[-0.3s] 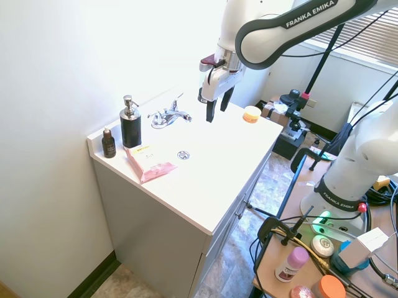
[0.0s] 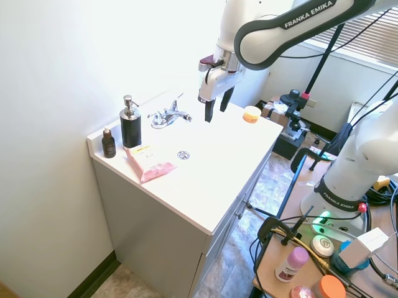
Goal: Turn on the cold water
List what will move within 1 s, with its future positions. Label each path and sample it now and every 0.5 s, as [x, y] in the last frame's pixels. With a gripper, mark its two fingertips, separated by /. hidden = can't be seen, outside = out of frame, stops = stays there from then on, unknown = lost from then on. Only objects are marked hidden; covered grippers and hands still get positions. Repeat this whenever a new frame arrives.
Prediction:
robot gripper: [208, 122]/[223, 111] [179, 97]/[198, 90] [174, 94]/[192, 87]

